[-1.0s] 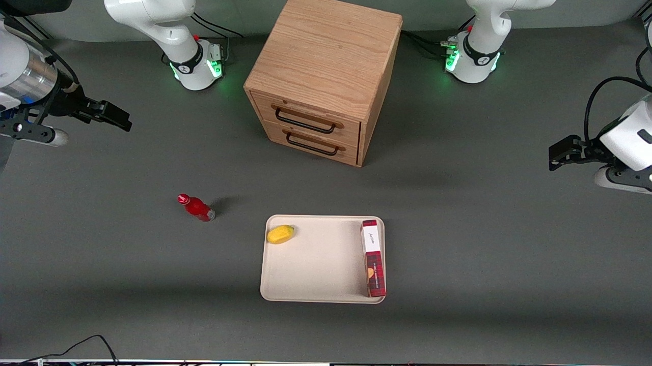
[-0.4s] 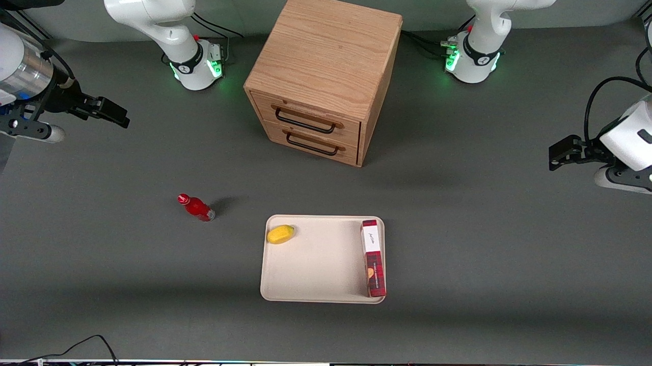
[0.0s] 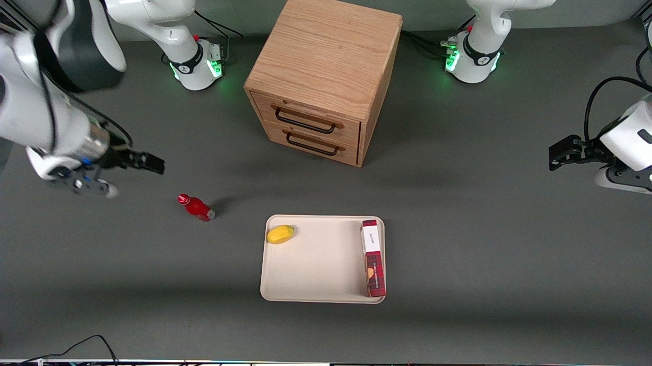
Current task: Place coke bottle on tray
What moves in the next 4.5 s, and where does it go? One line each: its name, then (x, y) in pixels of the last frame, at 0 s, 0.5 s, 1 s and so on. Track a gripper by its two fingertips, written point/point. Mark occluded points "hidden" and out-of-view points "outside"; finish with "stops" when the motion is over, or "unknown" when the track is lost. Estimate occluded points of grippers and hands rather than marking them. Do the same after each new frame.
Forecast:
red coke bottle: (198, 207) (198, 207) (198, 207) (197, 207) (150, 182) (189, 202) (259, 259) (263, 265) (268, 270) (272, 274)
gripper: (129, 166)/(163, 171) (165, 197)/(194, 201) (176, 198)/(199, 201) (184, 200)/(193, 201) (132, 171)/(144, 172) (166, 188)/(178, 191) (244, 248)/(252, 255) (259, 261)/(267, 268) (230, 240)/(256, 258) (95, 118)/(137, 128)

